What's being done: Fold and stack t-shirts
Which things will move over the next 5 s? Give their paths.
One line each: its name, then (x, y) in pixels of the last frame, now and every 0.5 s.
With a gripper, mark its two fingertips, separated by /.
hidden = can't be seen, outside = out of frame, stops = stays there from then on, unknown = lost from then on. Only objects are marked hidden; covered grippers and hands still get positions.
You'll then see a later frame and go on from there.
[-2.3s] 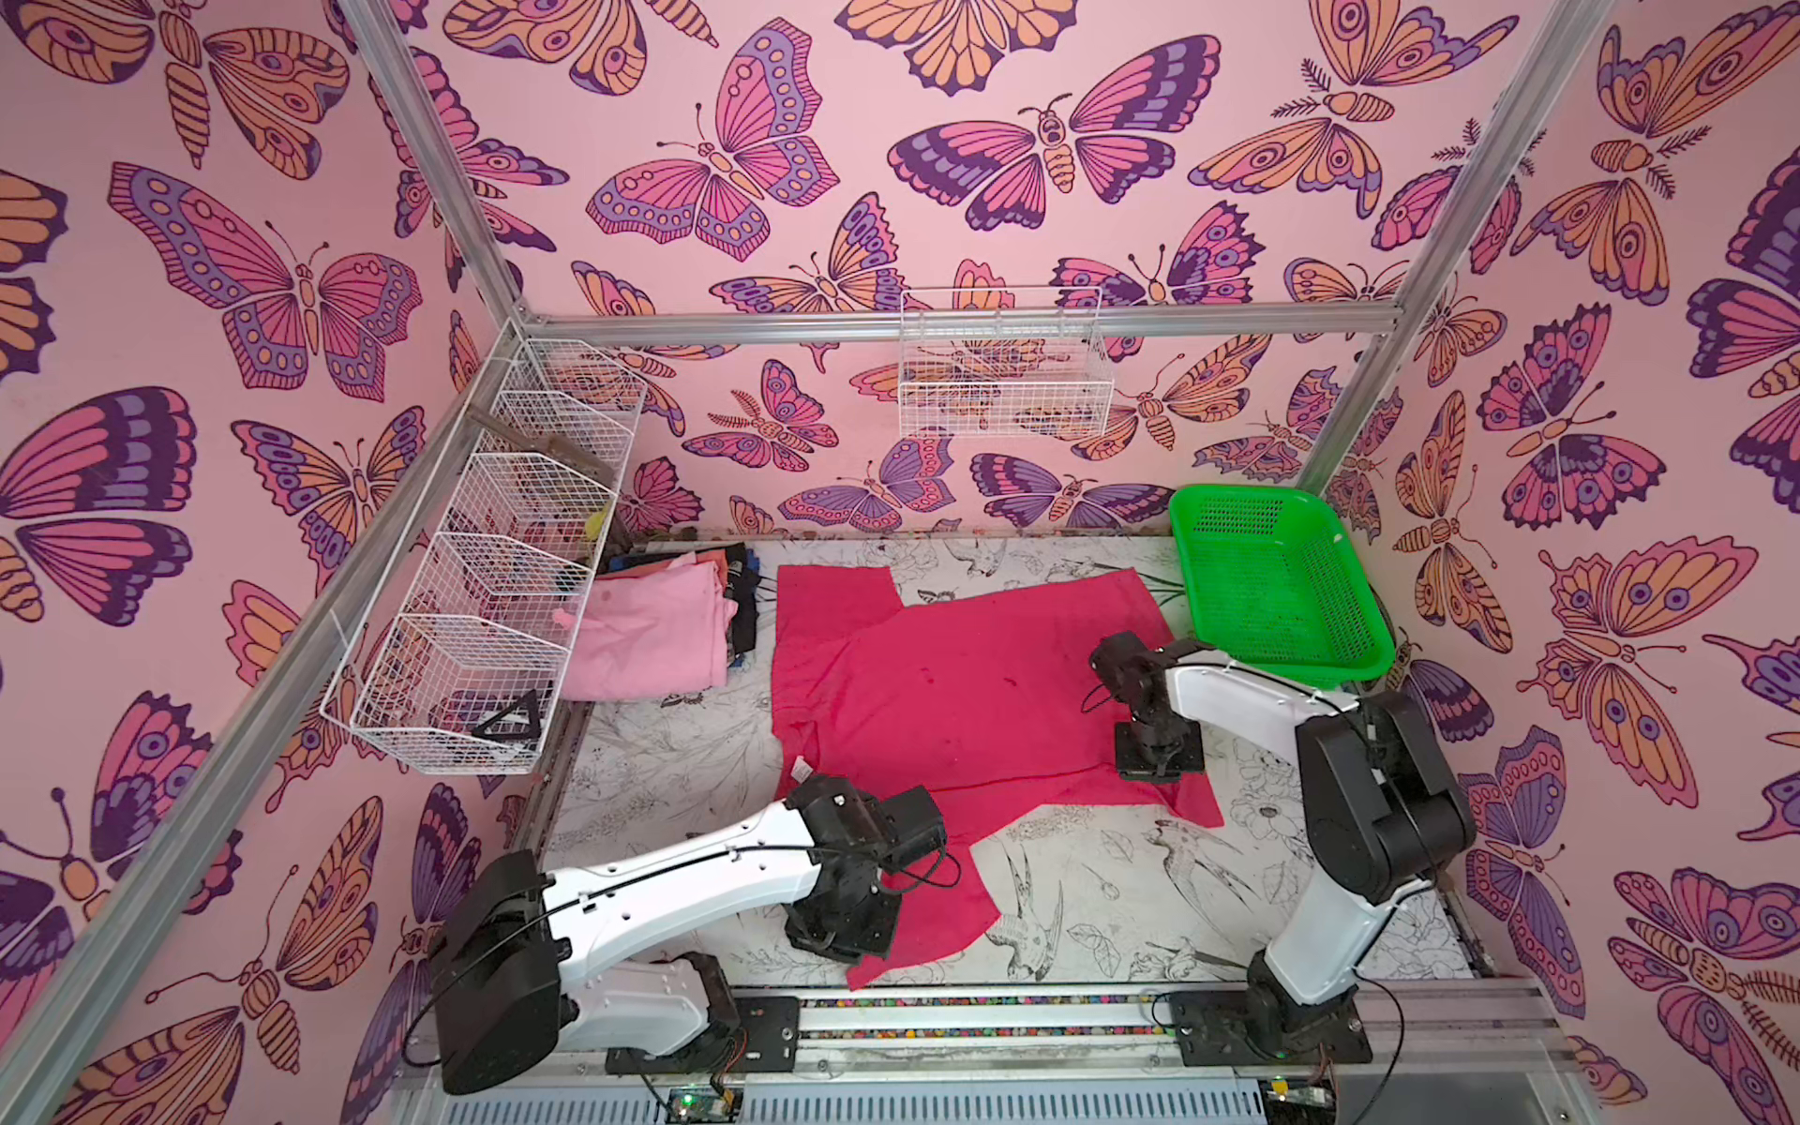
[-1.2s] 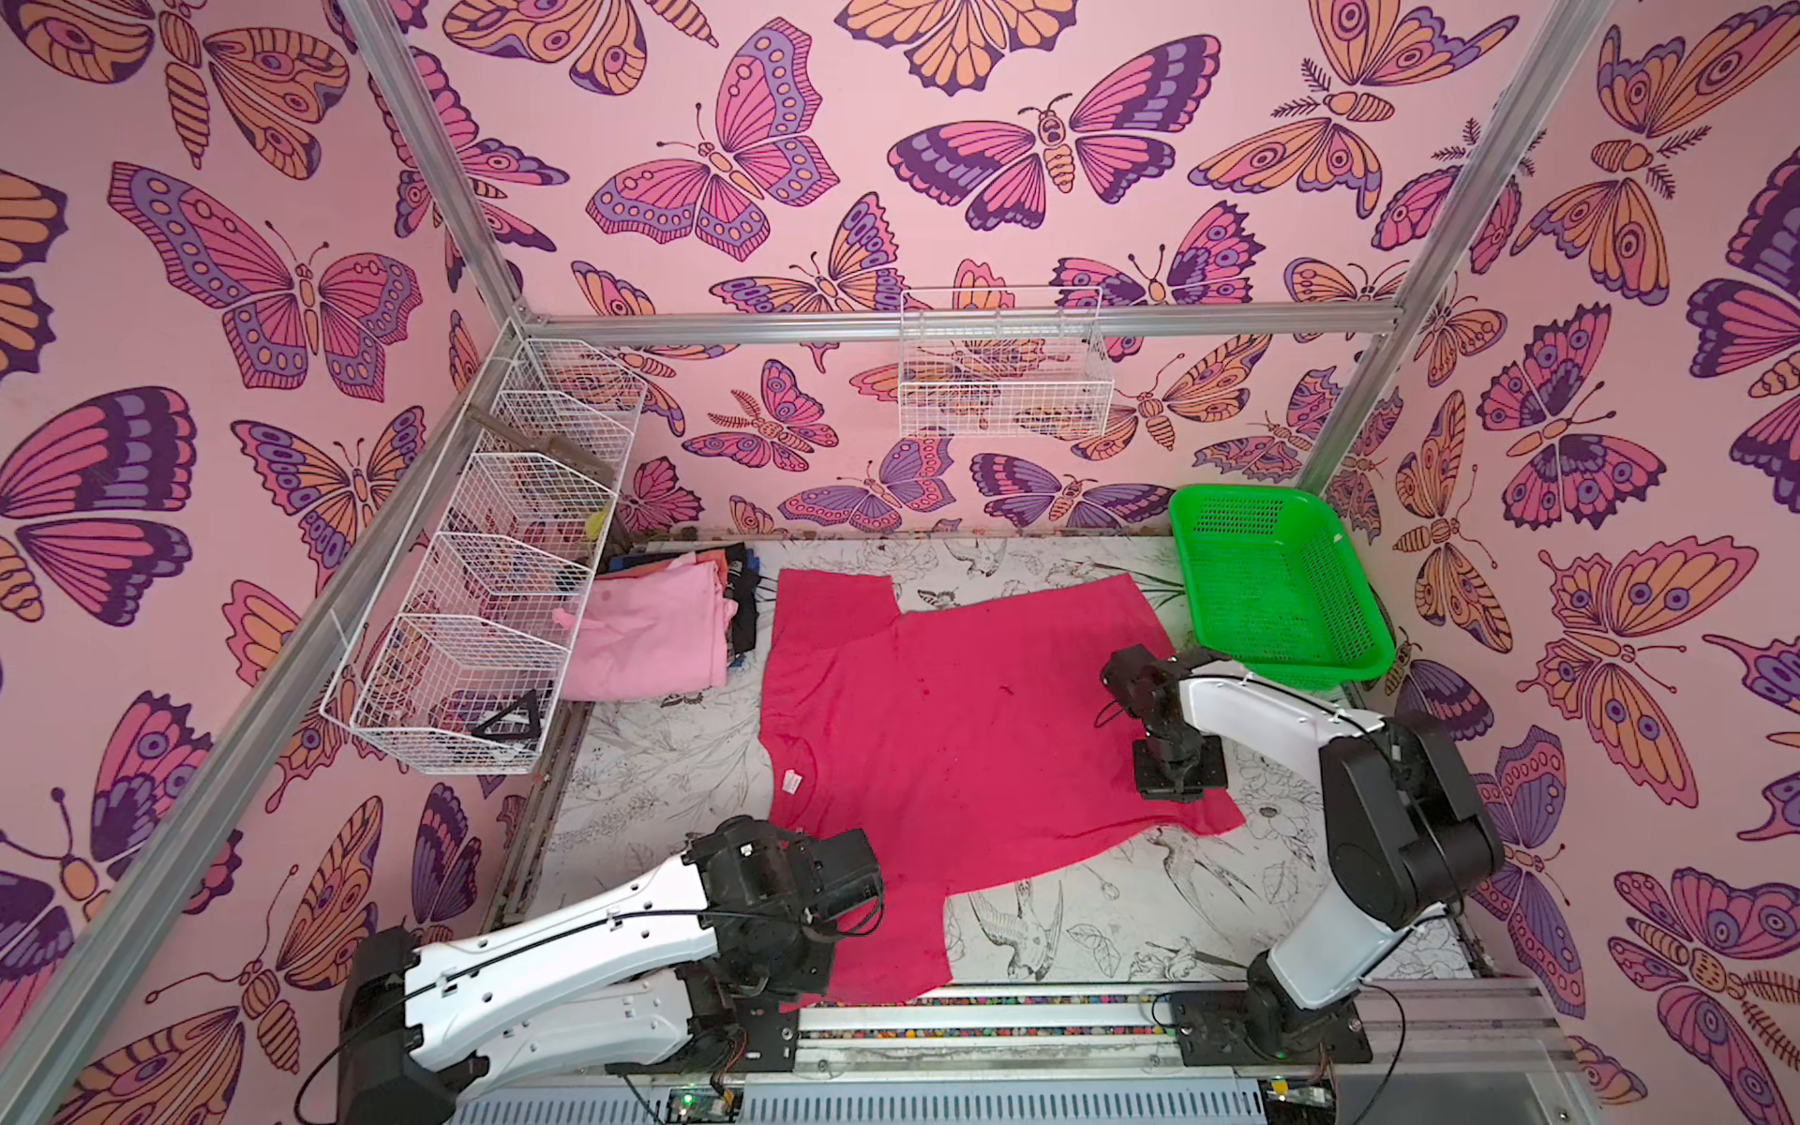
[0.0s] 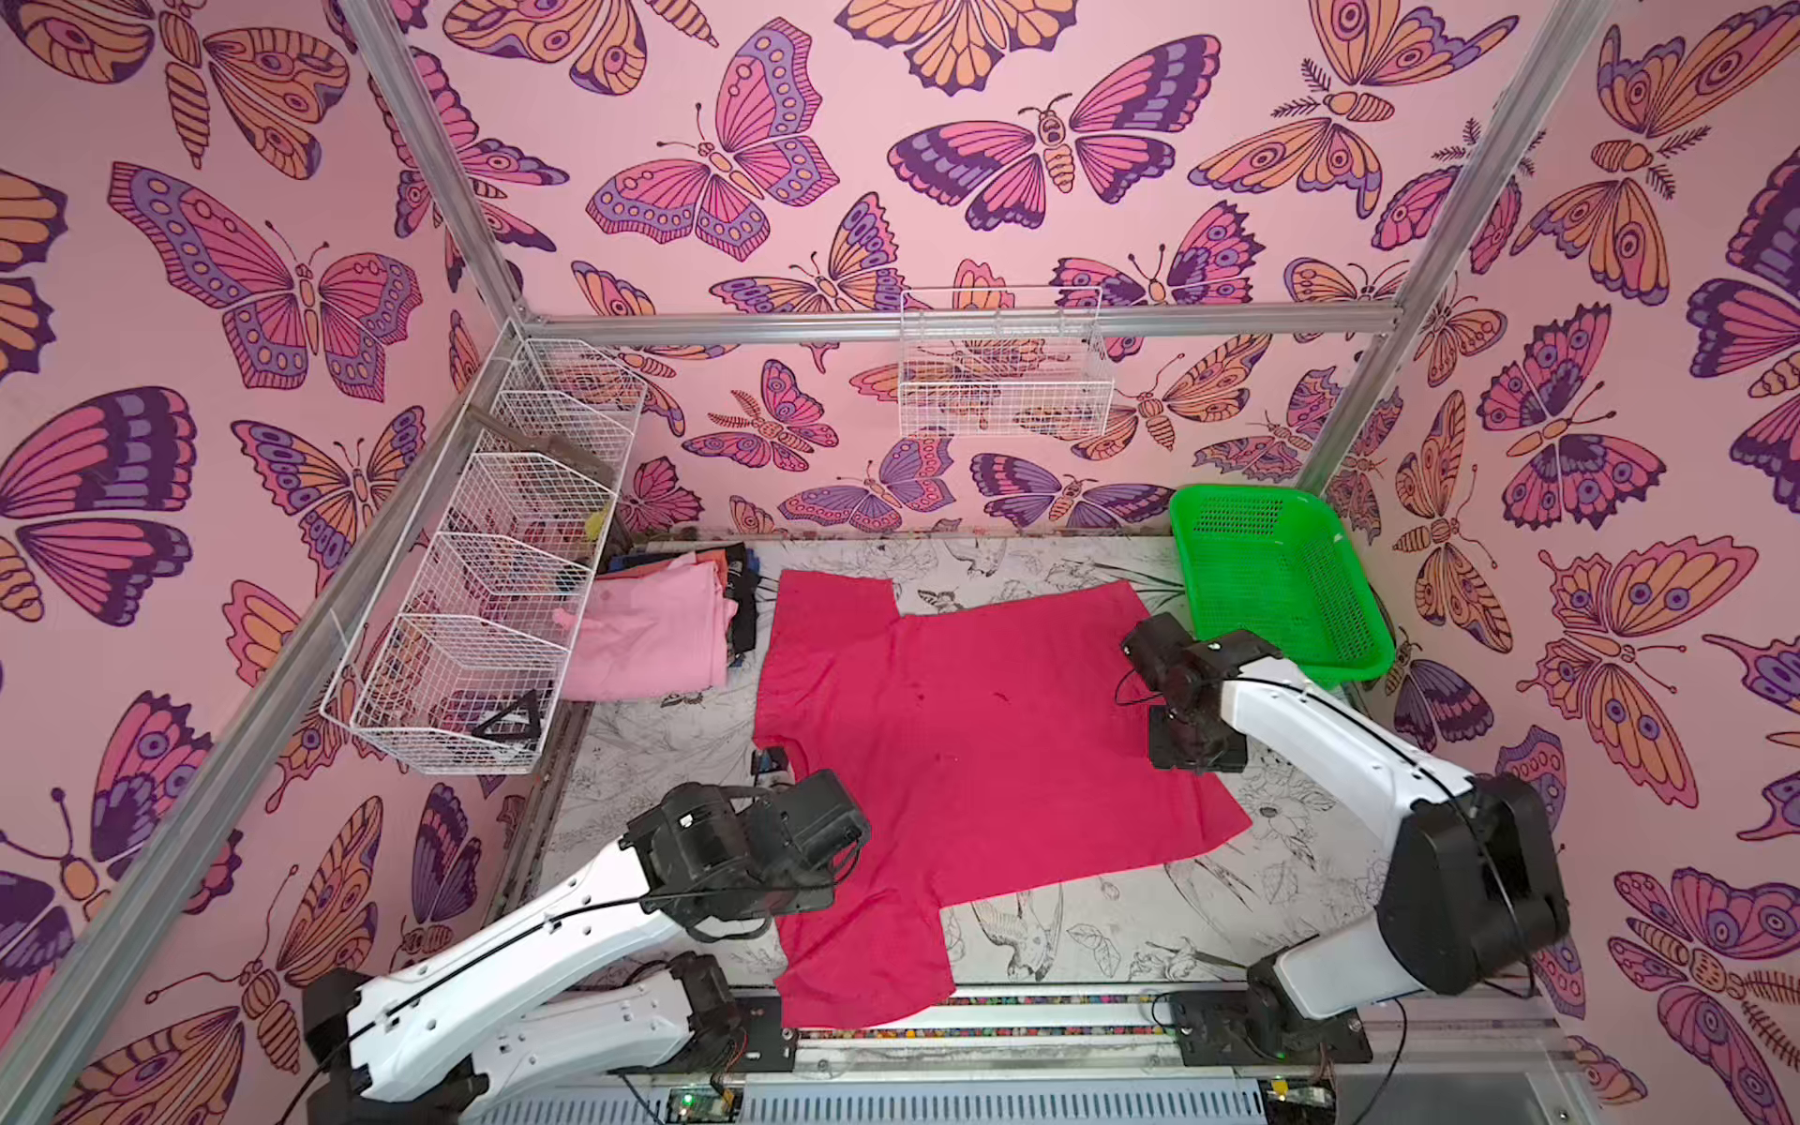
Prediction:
robot's left gripper: (775, 881)/(817, 874) (749, 889)/(788, 871) (762, 876)/(793, 860) (756, 864)/(788, 846) (764, 875)/(776, 868) (773, 868)/(775, 866) (781, 862)/(784, 861) (797, 852)/(799, 851) stops
robot's right gripper: (1174, 761)/(1216, 763) (1200, 786)/(1271, 795) (1198, 788)/(1269, 800) (1197, 789)/(1270, 802) (1197, 790)/(1269, 803) (1194, 792)/(1265, 806) (1185, 795)/(1254, 810) (1180, 790)/(1249, 806) (1178, 793)/(1248, 810) (1163, 795)/(1231, 812) (1185, 785)/(1255, 806)

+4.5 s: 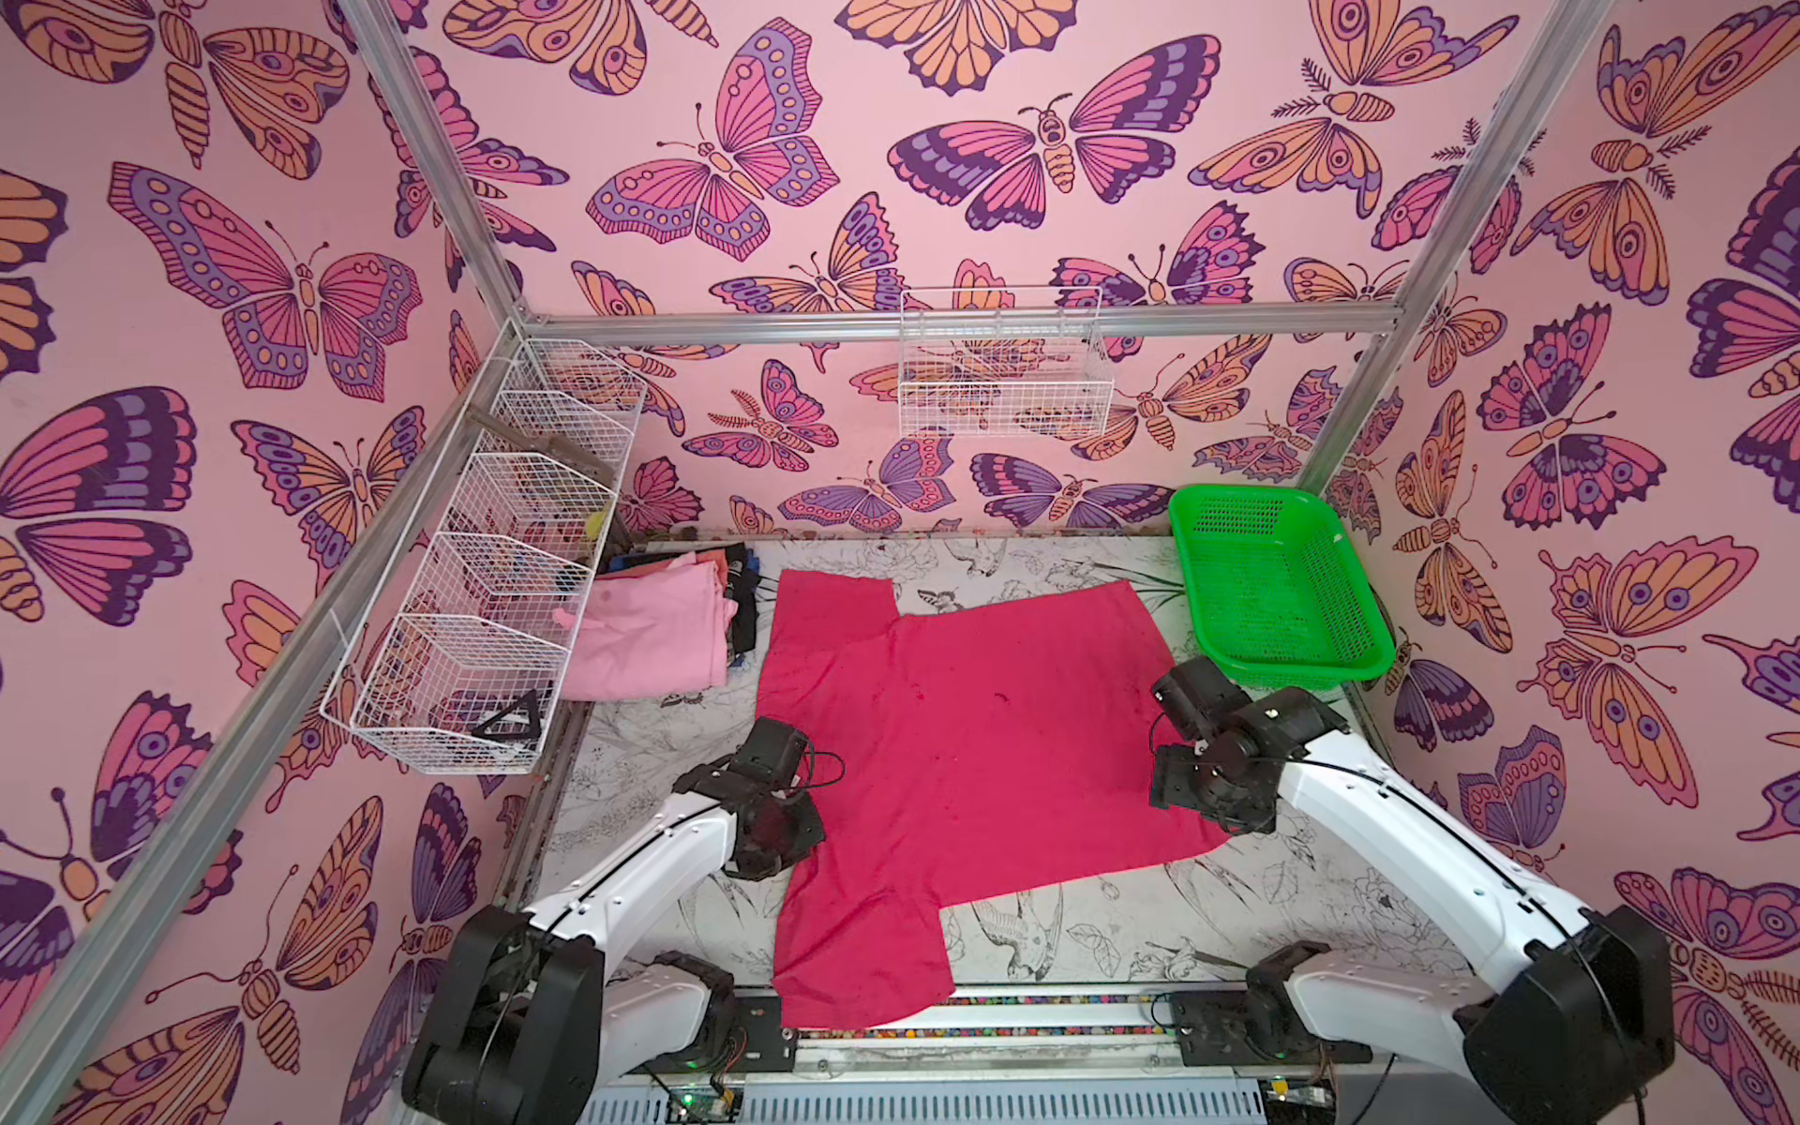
robot's right gripper: (1163, 795)/(1231, 812) (1185, 785)/(1255, 806) (1202, 784)/(1281, 804) (1175, 791)/(1248, 806) (1193, 816)/(1254, 835) (1213, 824)/(1267, 845) (1194, 805)/(1244, 826) (1194, 806)/(1240, 831) (1193, 808)/(1235, 836) (1187, 815)/(1225, 845) (1201, 836)/(1202, 837)

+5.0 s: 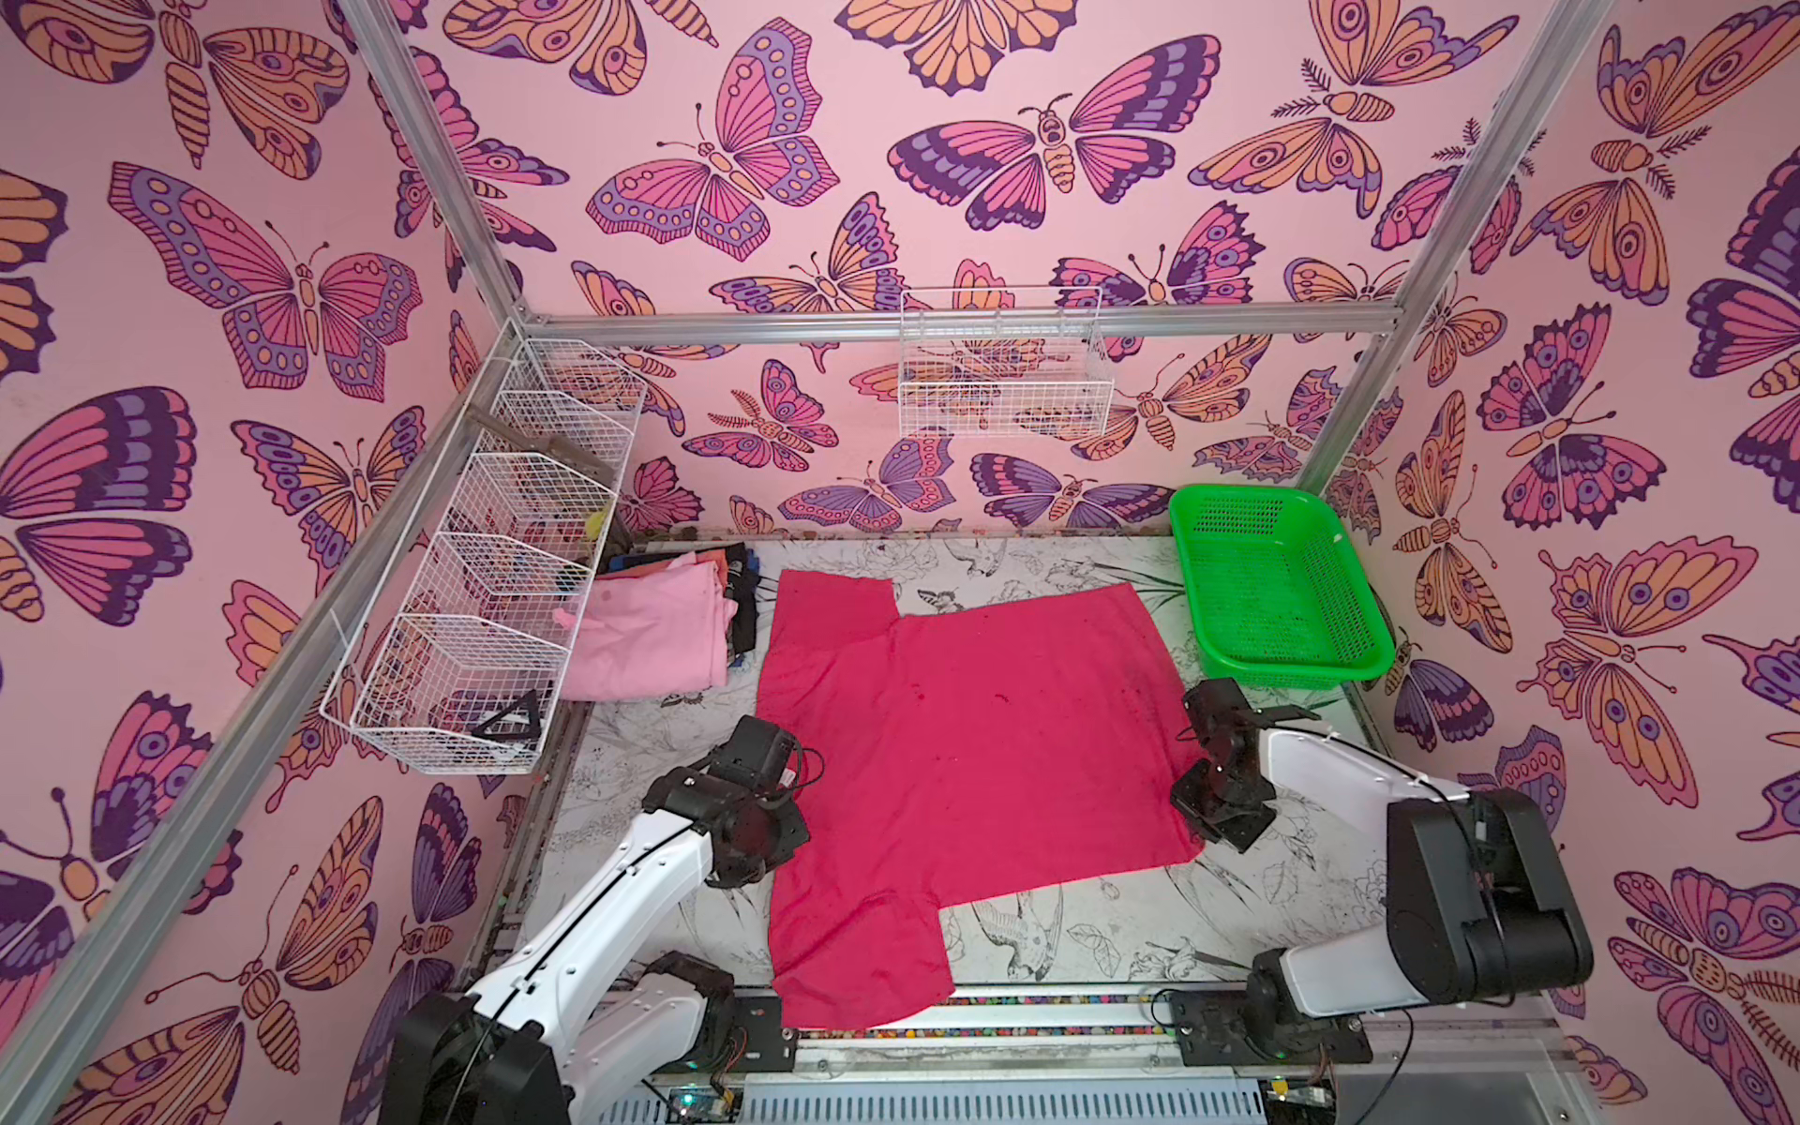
red t-shirt: (956, 768) (956, 768) (956, 768) (953, 768) (953, 759) (953, 758) (957, 744) (972, 733) (993, 750) (994, 762) (998, 780)
robot's left gripper: (778, 850)/(780, 848) (781, 826)/(783, 824) (774, 811)/(776, 810) (762, 806)/(765, 805) (759, 787)/(762, 786) (757, 792)/(760, 791) (751, 775)/(754, 774) (726, 717)/(729, 716) (686, 678)/(690, 678) (683, 684)/(687, 685) (664, 720)/(668, 721)
robot's right gripper: (1201, 836)/(1202, 837) (1209, 828)/(1210, 829) (1217, 806)/(1218, 807) (1237, 794)/(1238, 795) (1252, 791)/(1253, 792) (1246, 772)/(1247, 773) (1250, 752)/(1252, 753) (1297, 687)/(1299, 688) (1350, 658)/(1353, 658) (1401, 635)/(1403, 636) (1419, 641)/(1421, 642)

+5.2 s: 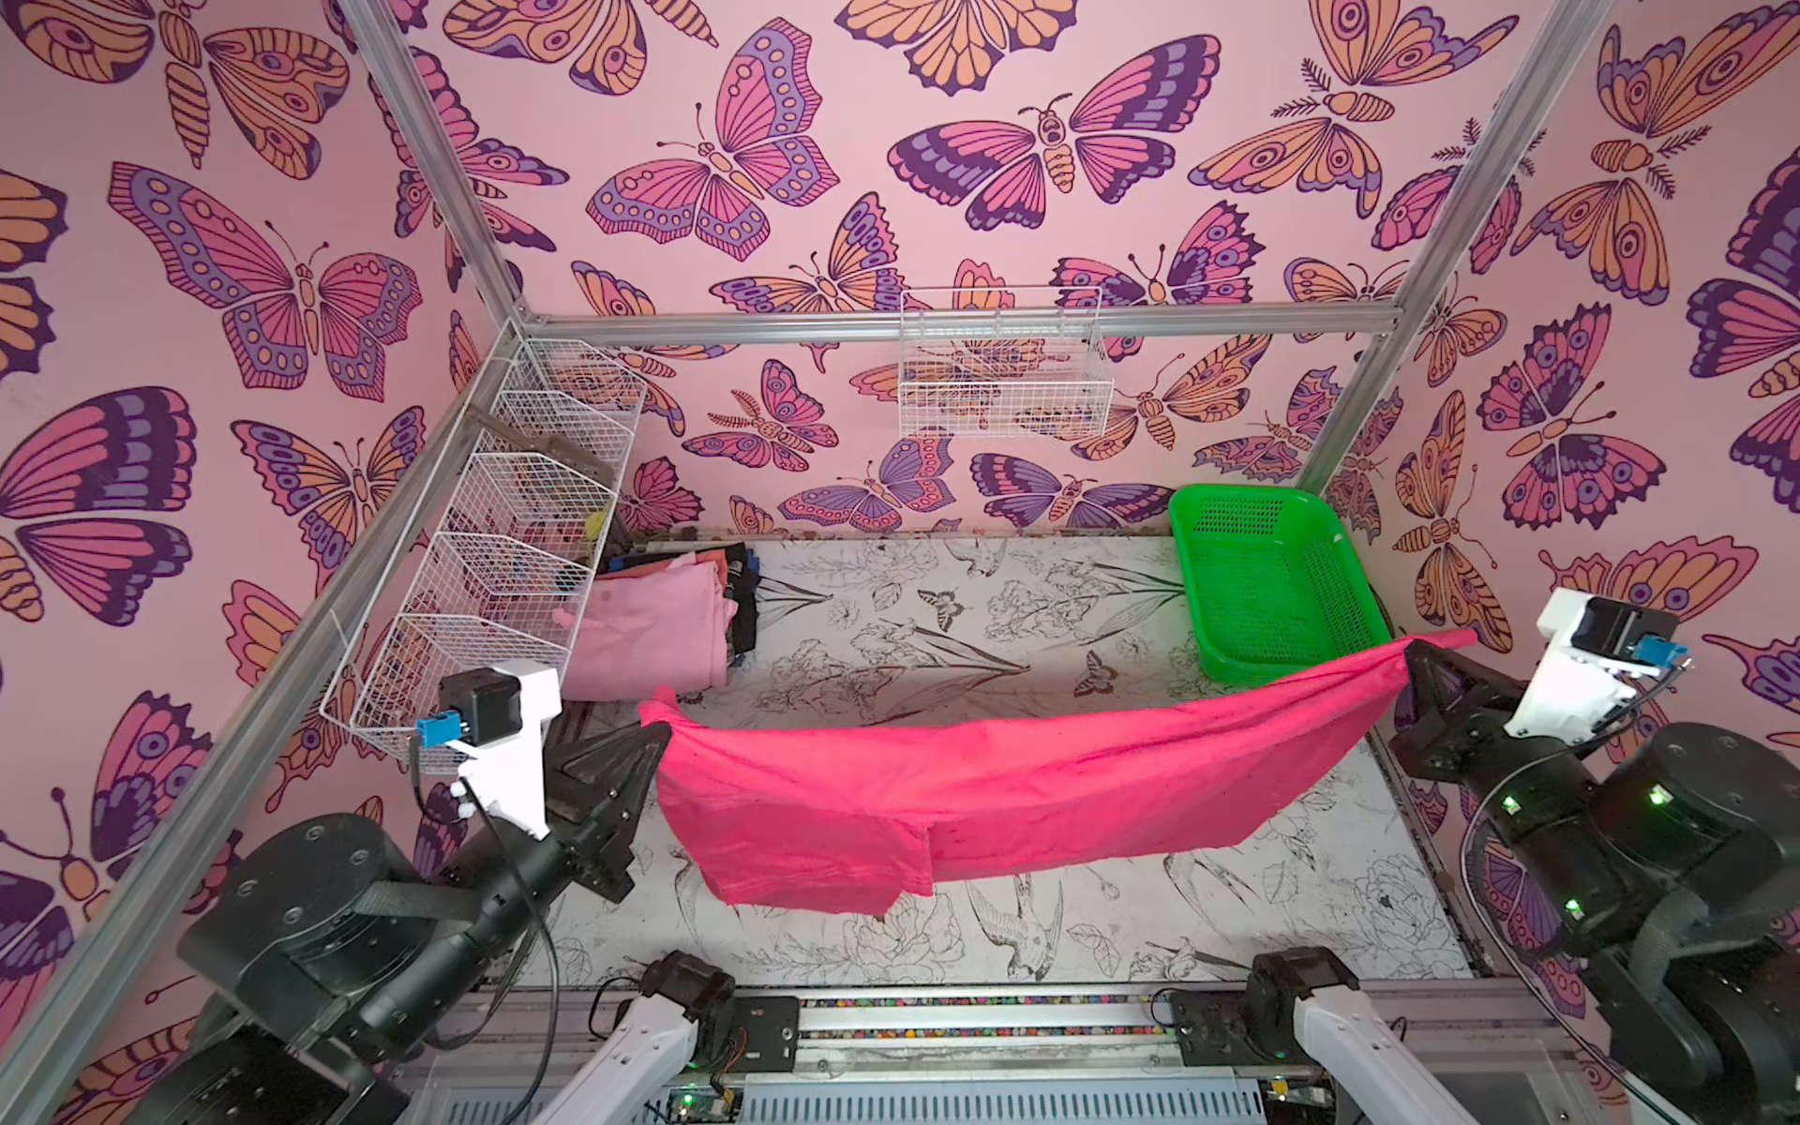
red t-shirt: (998, 793) (974, 749) (961, 716) stops
robot's left gripper: (670, 721)/(674, 722) (780, 614)/(783, 615) (770, 569)/(811, 552) (771, 555)/(819, 535) (777, 682)/(827, 663) (797, 702)/(843, 682) (808, 724)/(852, 705) (815, 733)/(855, 716) (825, 726)/(859, 711) (830, 715)/(859, 703) (822, 710)/(852, 697)
robot's right gripper: (1413, 640)/(1415, 640) (1218, 583)/(1220, 583) (1133, 536)/(1175, 549) (1088, 564)/(1136, 571) (1092, 667)/(1121, 669) (1080, 747)/(1087, 747) (1076, 769)/(1077, 769) stops

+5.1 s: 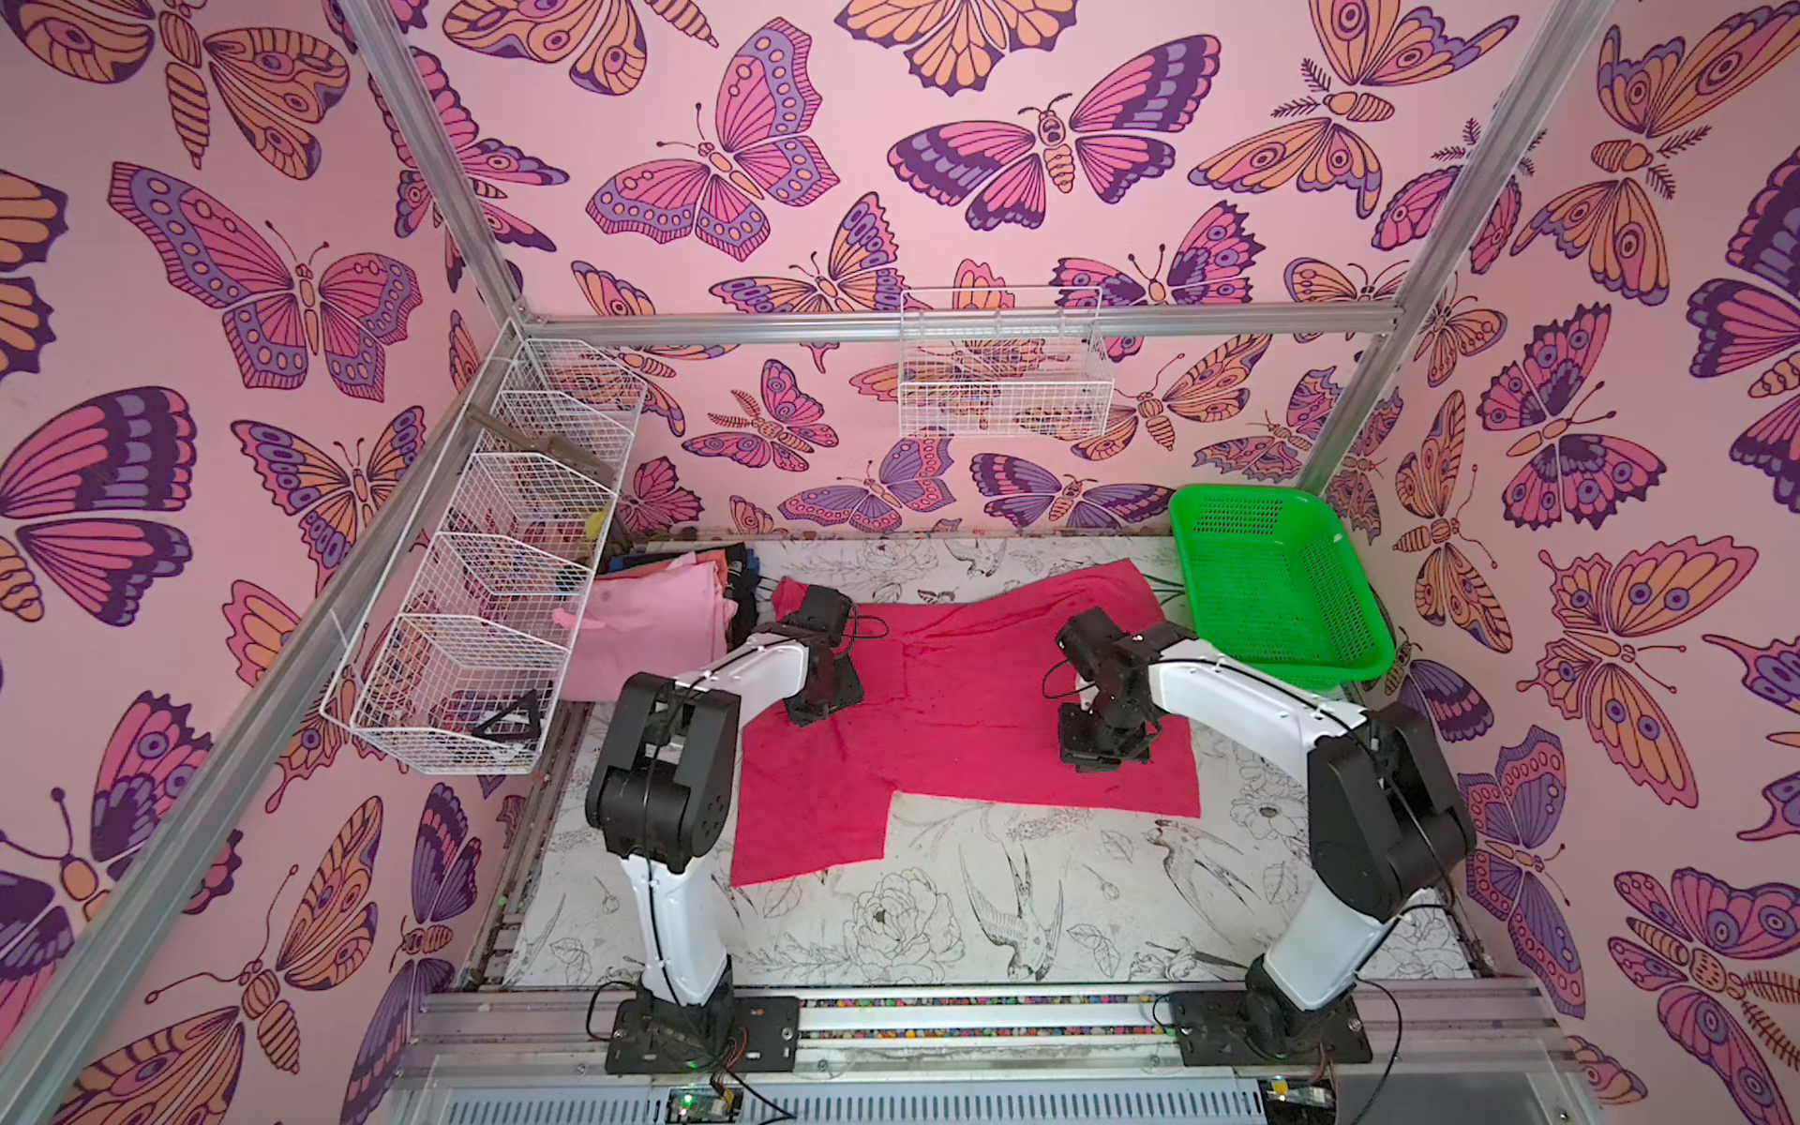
robot's left gripper: (819, 709)/(848, 696) (822, 705)/(838, 698) (827, 691)/(828, 690) (828, 680)/(829, 679) (835, 611)/(836, 611) (830, 554)/(831, 554) (838, 528)/(839, 528) (858, 497)/(859, 496) (875, 464)/(875, 464) (848, 477)/(849, 477) (828, 486)/(854, 474)

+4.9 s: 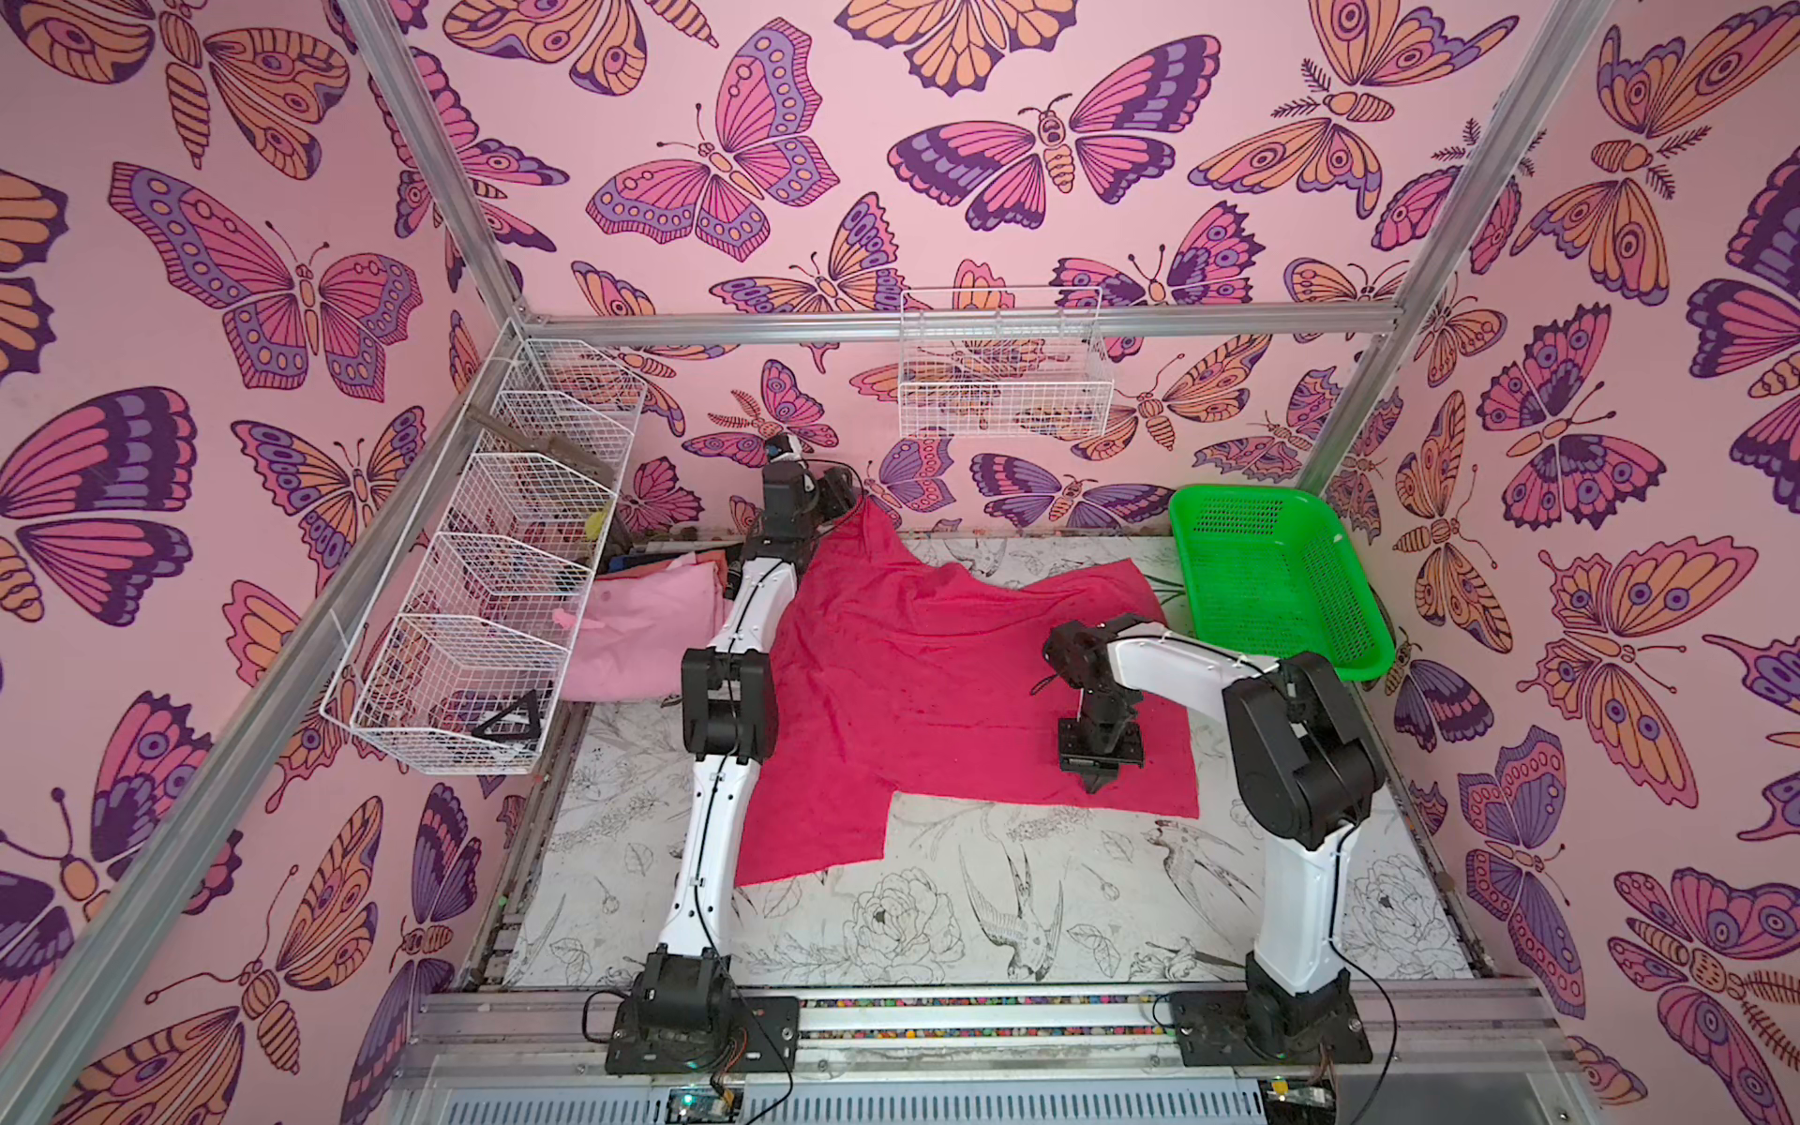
robot's left gripper: (823, 484)/(853, 470) (843, 556)/(874, 543) (808, 699)/(849, 682) (758, 735)/(802, 718) (725, 778)/(768, 759) (729, 773)/(769, 755) (732, 756)/(766, 734) (753, 750)/(766, 742) (762, 749)/(766, 747) stops
robot's right gripper: (1088, 791)/(1089, 791) (1080, 783)/(1081, 783) (1100, 740)/(1126, 744) (1157, 806)/(1193, 809) (1173, 817)/(1211, 824) (1188, 812)/(1226, 823) (1182, 807)/(1219, 819) (1182, 806)/(1219, 818) (1184, 810)/(1220, 822) (1172, 808)/(1208, 821) (1167, 805)/(1183, 812)

